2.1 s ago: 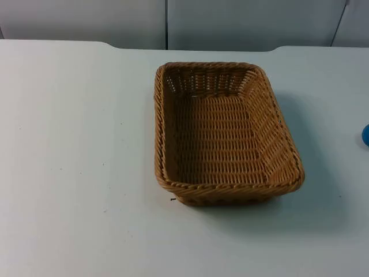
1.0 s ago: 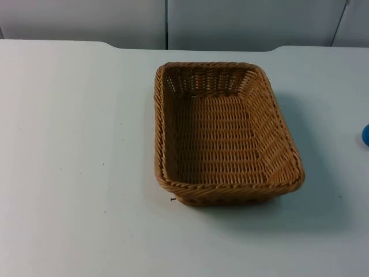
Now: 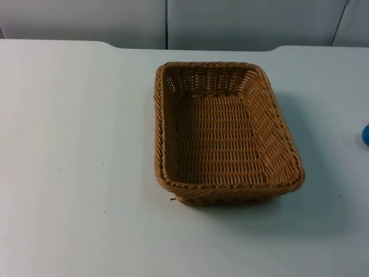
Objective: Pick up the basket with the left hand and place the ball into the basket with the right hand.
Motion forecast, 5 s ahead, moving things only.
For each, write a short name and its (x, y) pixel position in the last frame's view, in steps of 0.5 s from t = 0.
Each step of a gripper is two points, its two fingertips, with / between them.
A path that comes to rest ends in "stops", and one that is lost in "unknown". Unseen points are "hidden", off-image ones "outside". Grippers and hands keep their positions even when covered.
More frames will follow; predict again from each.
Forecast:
brown wicker basket: (225, 134) (225, 134) (225, 134) (225, 134) (225, 134) (223, 127) (218, 110) (213, 93) (205, 91) (182, 108) (187, 102)
left gripper: outside (65, 64)/(117, 51) (119, 105)/(166, 97) (137, 130)/(180, 121) (152, 136)/(186, 130) (155, 126)/(175, 125) (146, 103)/(168, 104) (138, 81)/(161, 83) (126, 76)/(150, 80) (105, 104)/(130, 103) (110, 99)/(134, 99)

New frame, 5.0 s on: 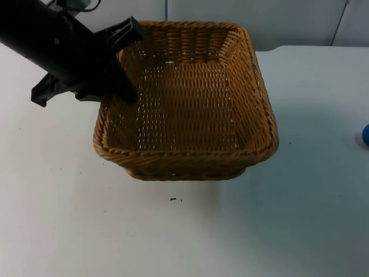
right gripper: outside outside outside outside outside (353, 141)/(355, 117) outside outside outside (184, 87)/(175, 62) (182, 114)/(170, 94)

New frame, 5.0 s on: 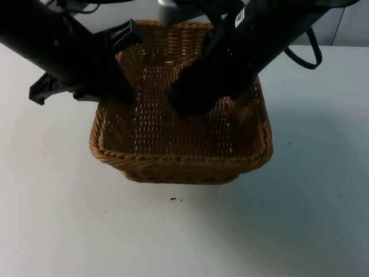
brown wicker basket: (182, 103) (182, 107) (182, 105) (182, 105) (182, 105) (182, 106) (181, 109) (179, 107) (171, 137) (169, 144) (169, 144)
blue ball: hidden hidden hidden hidden hidden (199, 102) (201, 104) (199, 104) (189, 133) (185, 140) (184, 140)
left gripper: (106, 100)/(131, 100) (106, 100)/(131, 101) (106, 100)/(132, 100) (106, 100)/(132, 100) (106, 100)/(132, 100) (106, 101)/(132, 101) (105, 102)/(132, 103) (104, 100)/(130, 102) (104, 134)/(125, 134) (99, 150)/(131, 144) (90, 112)/(139, 98)
right gripper: (182, 114)/(170, 94) (179, 125)/(165, 109) (179, 115)/(165, 97) (187, 86)/(176, 69) (195, 56)/(187, 41) (216, 30)/(210, 17) (256, 8)/(252, 1) outside outside outside outside

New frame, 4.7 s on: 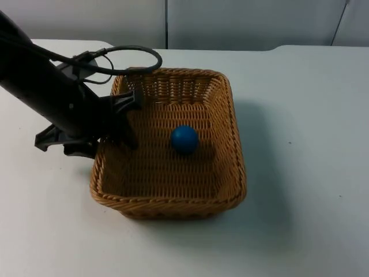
left gripper: (95, 154)/(135, 145) (87, 84)/(142, 67) (82, 43)/(145, 20) outside outside outside outside outside outside outside outside

